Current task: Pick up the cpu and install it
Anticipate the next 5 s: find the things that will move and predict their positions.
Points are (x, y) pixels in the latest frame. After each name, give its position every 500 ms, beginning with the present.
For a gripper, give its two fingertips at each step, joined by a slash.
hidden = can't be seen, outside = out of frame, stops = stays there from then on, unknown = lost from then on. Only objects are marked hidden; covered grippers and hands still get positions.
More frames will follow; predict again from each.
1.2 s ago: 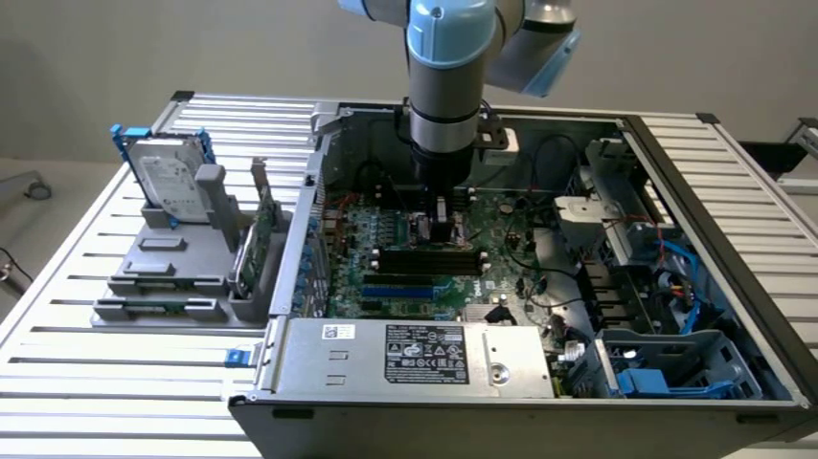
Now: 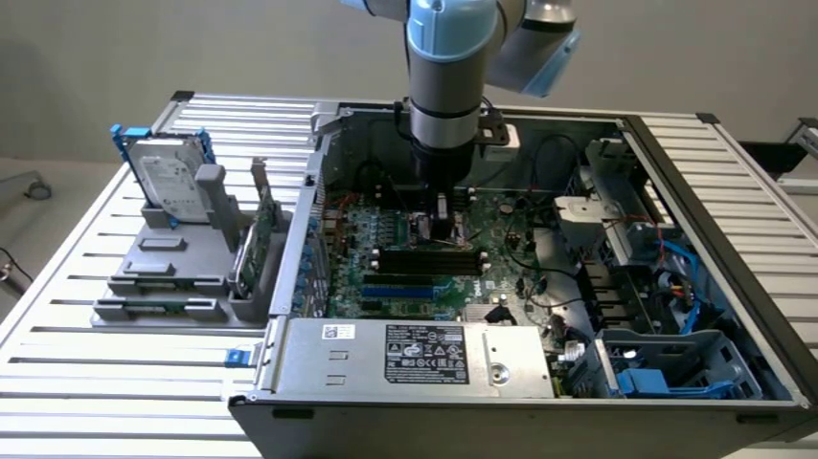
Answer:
gripper: (438, 240)/(436, 213) (439, 234)/(437, 208) (440, 222)/(438, 206) (445, 211)/(445, 208) (457, 209)/(457, 208) (470, 203)/(470, 203) (484, 197)/(484, 197) (501, 194)/(500, 194) (513, 194)/(513, 194) (516, 198)/(516, 197) (517, 202)/(516, 202)

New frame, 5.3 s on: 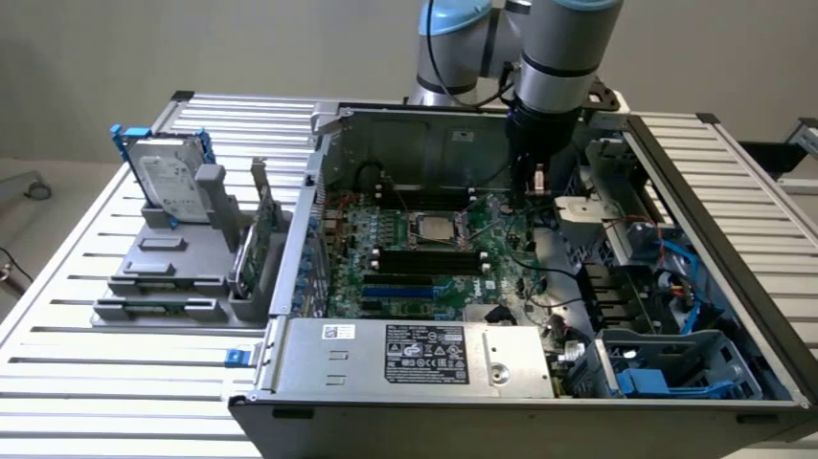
metal CPU retention bracket: (478, 219) (478, 219) (478, 219) (478, 219) (475, 217) (472, 216) (469, 215) (465, 215) (461, 215) (456, 216) (451, 217)
gripper: (516, 205)/(516, 205) (515, 209)/(515, 209) (507, 209)/(507, 209) (504, 207)/(504, 206) (503, 203)/(503, 203) (498, 202)/(498, 202) (491, 201)/(490, 201) (482, 200)/(482, 200) (473, 201)/(473, 201) (463, 203)/(463, 202) (456, 204)/(456, 204)

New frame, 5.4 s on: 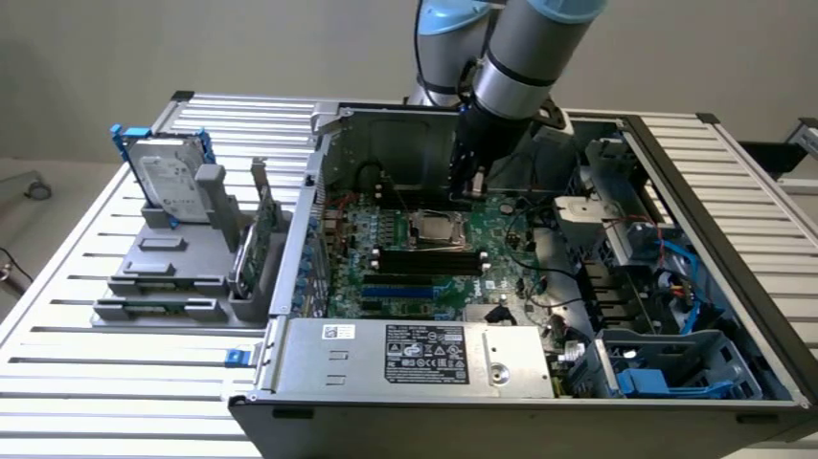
gripper: (449, 205)/(449, 205) (440, 206)/(440, 205) (432, 207)/(432, 207) (424, 209)/(424, 209) (419, 212)/(419, 212) (417, 216)/(417, 216) (416, 219)/(416, 219) stops

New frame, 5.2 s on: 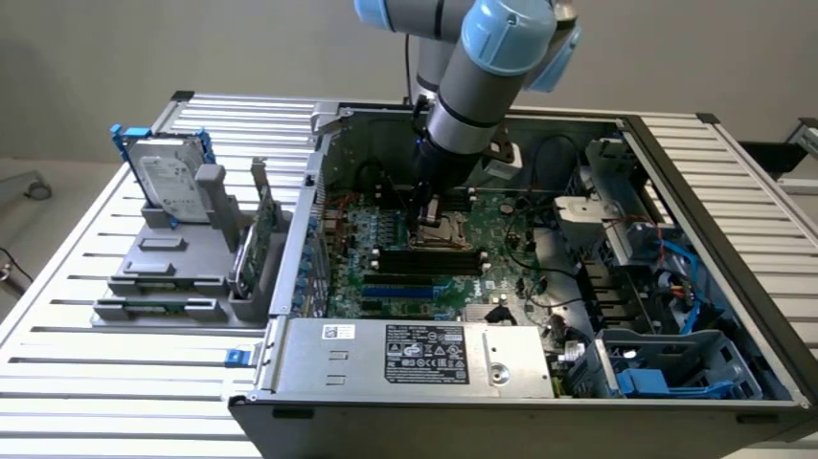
gripper: (412, 225)/(412, 225) (412, 224)/(412, 224) (412, 225)/(412, 224) (412, 225)/(412, 225) (412, 224)/(412, 223) (411, 221)/(411, 221) (410, 219)/(410, 218) (406, 216)/(406, 216) (400, 214)/(400, 214) (393, 213)/(393, 213) (387, 212)/(387, 212)

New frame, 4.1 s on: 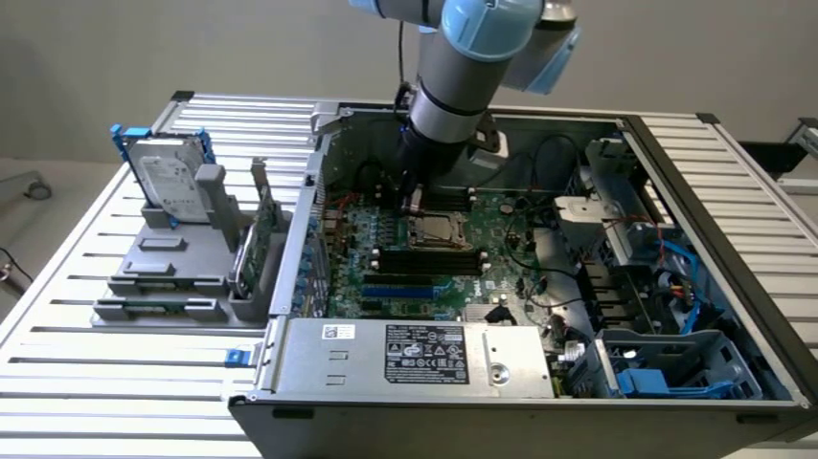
gripper: (398, 214)/(398, 214) (392, 213)/(392, 213) (385, 212)/(385, 211) (380, 209)/(380, 208) (375, 204)/(375, 203) (373, 199)/(373, 199) (373, 197)/(373, 197) (374, 196)/(374, 196) (375, 194)/(375, 193) (375, 191)/(376, 190) (376, 187)/(376, 187)

